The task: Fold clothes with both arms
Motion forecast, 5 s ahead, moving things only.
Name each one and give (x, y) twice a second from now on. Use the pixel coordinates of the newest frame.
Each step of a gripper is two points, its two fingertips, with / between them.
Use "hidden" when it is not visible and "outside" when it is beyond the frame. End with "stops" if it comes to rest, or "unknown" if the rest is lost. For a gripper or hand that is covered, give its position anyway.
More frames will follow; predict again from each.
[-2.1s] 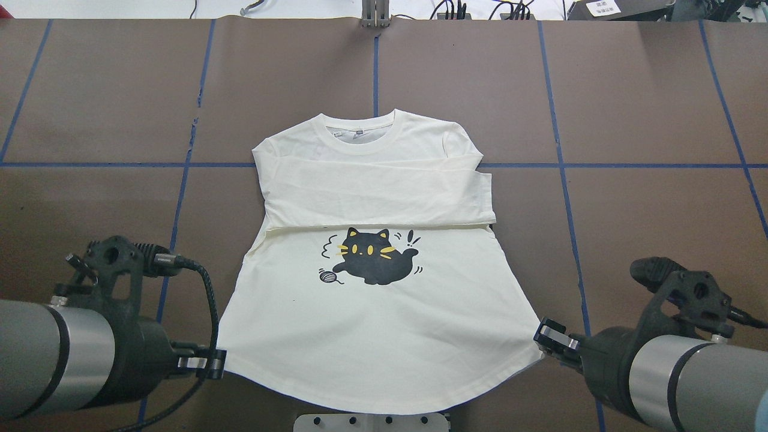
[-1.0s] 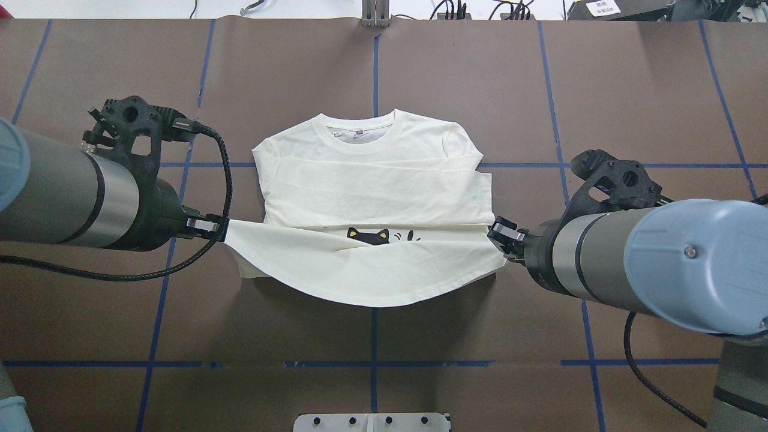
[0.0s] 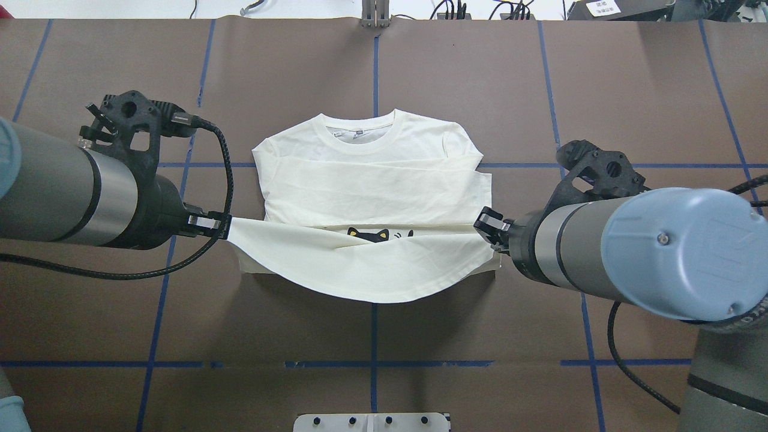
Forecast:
white cat-print shirt: (372, 209) (372, 209) (371, 202) (371, 195) stops
robot's left gripper: (220, 228)/(221, 228) (220, 227)/(221, 227) (213, 200)/(213, 200) (224, 165)/(225, 166) (244, 136)/(245, 136) (252, 126)/(252, 126) (249, 128)/(251, 128) (229, 135)/(261, 143) (209, 202)/(245, 210) (226, 236)/(253, 239) (240, 248)/(267, 251)
robot's right gripper: (488, 244)/(488, 244) (484, 242)/(485, 242) (506, 204)/(507, 204) (511, 166)/(511, 166) (500, 138)/(500, 138) (487, 126)/(487, 126) (485, 127)/(485, 128) (480, 121)/(511, 125) (477, 119)/(522, 123) stops

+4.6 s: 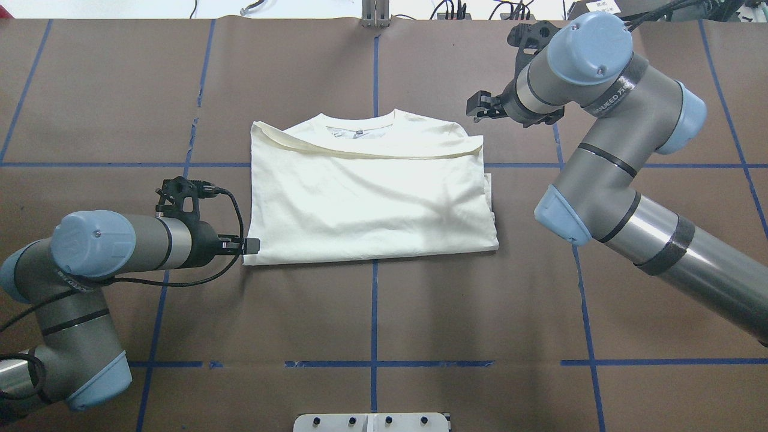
white cat-print shirt: (370, 191) (370, 191) (370, 191) (363, 186) (338, 169) (313, 152) (297, 142) stops
robot's left gripper: (231, 241)/(258, 244) (242, 251)/(268, 253) (248, 259)/(270, 261) (257, 258)/(259, 258) (216, 190)/(217, 190) (208, 82)/(209, 83) (215, 37)/(220, 39) (160, 10)/(196, 24) (149, 12)/(188, 28) stops
robot's right gripper: (477, 118)/(522, 123) (477, 118)/(522, 122) (478, 118)/(523, 123) (478, 118)/(523, 123) (478, 118)/(523, 123) (476, 116)/(521, 121) (463, 113)/(508, 120) (402, 124)/(445, 137) (370, 154)/(394, 165) (367, 165)/(389, 175) (366, 176)/(388, 185)

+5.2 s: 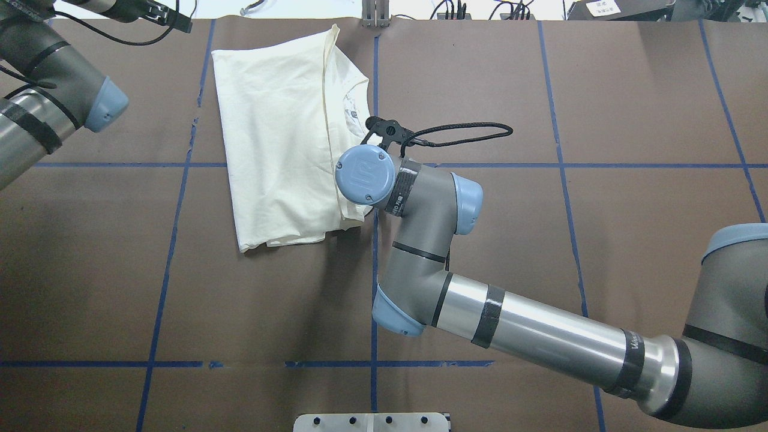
white cat-print shirt: (295, 142) (295, 142) (298, 144) (327, 168) (357, 192) (378, 210) (382, 216) stops
robot's right gripper: (365, 178)/(387, 187) (365, 183)/(386, 191) (368, 188)/(381, 193) (379, 185)/(380, 185) (434, 221)/(435, 221) (453, 279)/(455, 279) (428, 289)/(465, 285) (411, 318)/(454, 300) (416, 323)/(446, 307) (423, 319)/(435, 313) (426, 308)/(426, 308)

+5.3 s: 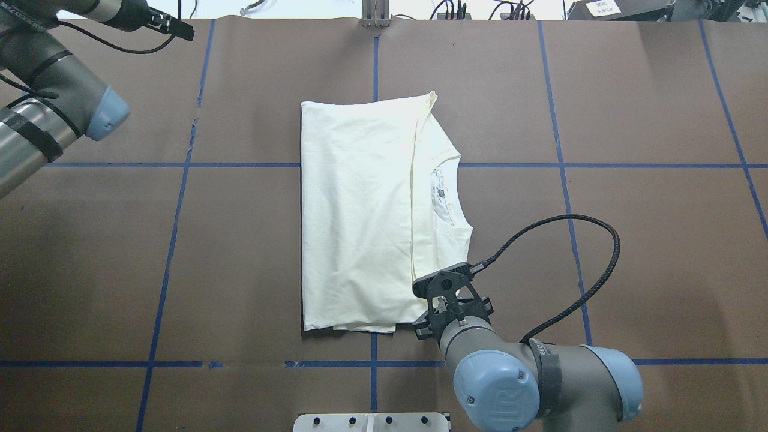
robot's left gripper: (154, 21)/(193, 36) (158, 25)/(196, 41) (159, 26)/(198, 42) (180, 42)/(218, 52) (229, 107)/(269, 109) (276, 215)/(318, 210) (307, 295)/(334, 288) (304, 317)/(331, 311) (305, 325)/(332, 319) (308, 325)/(329, 321) (308, 330)/(329, 326)
robot's right gripper: (440, 301)/(441, 301) (460, 316)/(461, 316) (437, 321)/(462, 322) (416, 279)/(465, 287) (441, 236)/(489, 246) (461, 233)/(505, 242) (465, 231)/(509, 241) stops

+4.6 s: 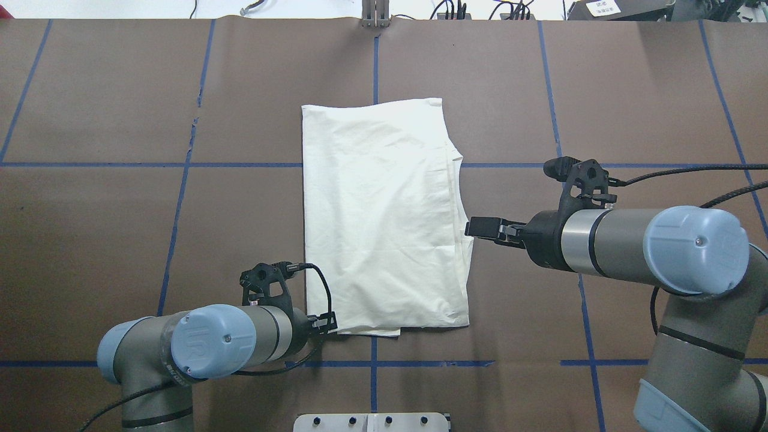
robot's left gripper: (308, 326)/(329, 322) (308, 331)/(329, 327) (319, 329)/(320, 329) (323, 328)/(324, 328) stops
robot's right gripper: (468, 229)/(511, 240) (468, 229)/(512, 240) (470, 227)/(512, 241) (451, 233)/(482, 251) (429, 247)/(469, 267) (435, 259)/(468, 272) (439, 267)/(470, 279) (442, 270)/(471, 281) (443, 270)/(471, 280) (446, 270)/(466, 277) (451, 270)/(453, 271)

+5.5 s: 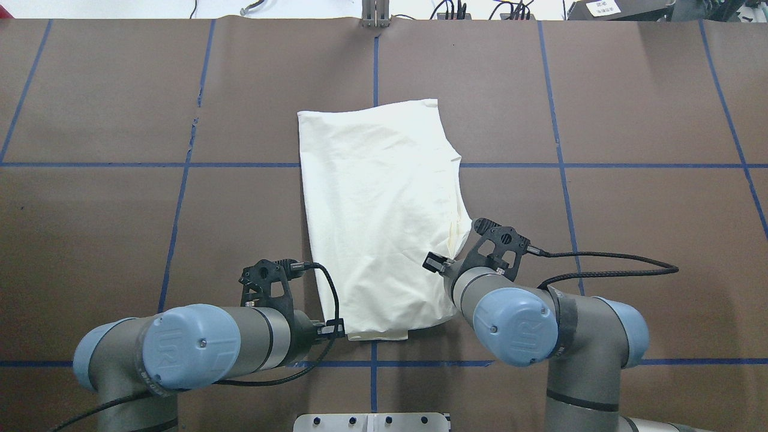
white cat-print shirt: (383, 221) (387, 270) (384, 251) (385, 234) (386, 227) (386, 222) stops
robot's left gripper: (328, 334)/(329, 334) (297, 357)/(298, 357) (298, 280)/(300, 280) (305, 198)/(306, 198) (308, 172)/(309, 172) (304, 172)/(313, 173) (279, 164)/(325, 169) (277, 167)/(322, 172) stops
robot's right gripper: (449, 261)/(451, 262) (478, 276)/(479, 277) (453, 244)/(455, 244) (451, 208)/(452, 209) (442, 188)/(443, 189) (432, 179)/(451, 186) (407, 162)/(451, 177) (387, 202)/(432, 209) (391, 209)/(435, 208) (403, 178)/(445, 176) (436, 121)/(479, 120)

